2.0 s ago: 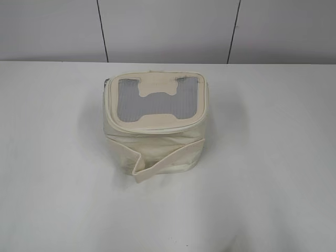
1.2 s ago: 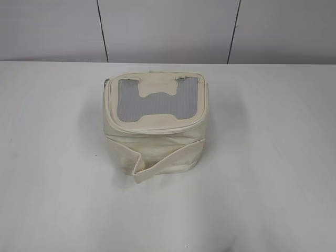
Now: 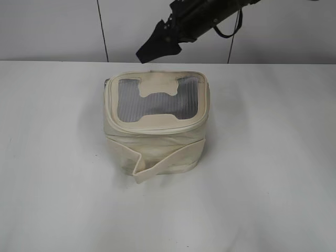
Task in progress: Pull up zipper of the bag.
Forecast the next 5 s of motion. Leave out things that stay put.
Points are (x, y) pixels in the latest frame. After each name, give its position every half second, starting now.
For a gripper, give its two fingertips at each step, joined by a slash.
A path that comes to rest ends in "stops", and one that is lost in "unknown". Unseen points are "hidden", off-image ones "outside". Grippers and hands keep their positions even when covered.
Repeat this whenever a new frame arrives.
metal zipper pull with ring: (106, 86) (106, 86) (106, 86) (106, 86) (106, 86) (106, 86) (106, 86) (106, 86) (106, 87) (99, 92) (93, 106)
robot's left gripper: outside outside (48, 81)/(54, 81) (78, 91)/(85, 100) (97, 93)/(104, 104) (98, 84)/(108, 95) (99, 88)/(107, 100) (100, 84)/(109, 96) (109, 95)/(109, 95) (96, 104)/(96, 104) (87, 112)/(87, 112)
robot's right gripper: (141, 56)/(151, 47) (137, 78)/(141, 74) stops

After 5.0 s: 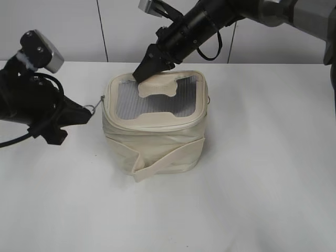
metal zipper pull with ring: (93, 107) (131, 143) (138, 144) (145, 146) (147, 147) (149, 146) (149, 145) (149, 145) (149, 144) (150, 145) (135, 145)
metal zipper pull with ring: (208, 98) (208, 98) hidden hidden hidden hidden hidden hidden hidden (217, 117) (167, 141)
robot's left gripper: (88, 115)/(88, 115) (130, 157)/(130, 157) (158, 164)/(161, 169) (103, 96)/(116, 106) (163, 53)/(170, 61) (163, 76)/(168, 84) (163, 82)/(164, 83) (163, 82)/(164, 83) (163, 82)/(164, 83) (163, 81)/(164, 82) (168, 83)/(169, 83)
robot's right gripper: (139, 76)/(140, 76) (138, 76)/(139, 76) (136, 73)/(143, 73) (193, 43)/(203, 46) (230, 79)/(241, 80) (223, 91)/(238, 87) (205, 109)/(218, 99) (199, 104)/(211, 95) (196, 100)/(196, 100) (218, 117)/(218, 117) (168, 162)/(168, 162)

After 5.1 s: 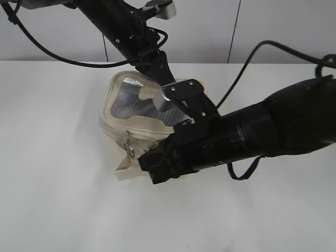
cream fabric bag: (153, 123) (149, 119) (155, 116) (161, 114) stops
metal zipper pull with ring: (129, 145) (125, 132) (141, 130) (156, 128) hidden hidden (146, 131) stops
metal zipper pull with ring: (150, 149) (133, 136) (148, 133) (162, 130) hidden hidden (153, 134) stops
robot's left gripper: (170, 85)/(171, 86) (168, 79)/(170, 80) (170, 72)/(171, 73) (171, 70)/(172, 70) (171, 69)/(172, 69) (158, 54)/(169, 54) (85, 50)/(98, 52) outside stops
robot's right gripper: (144, 166)/(145, 166) (127, 148)/(127, 148) (160, 158)/(161, 157) (165, 146)/(166, 145) (140, 147)/(142, 146) (208, 131)/(231, 124) (291, 163)/(319, 155) outside outside stops

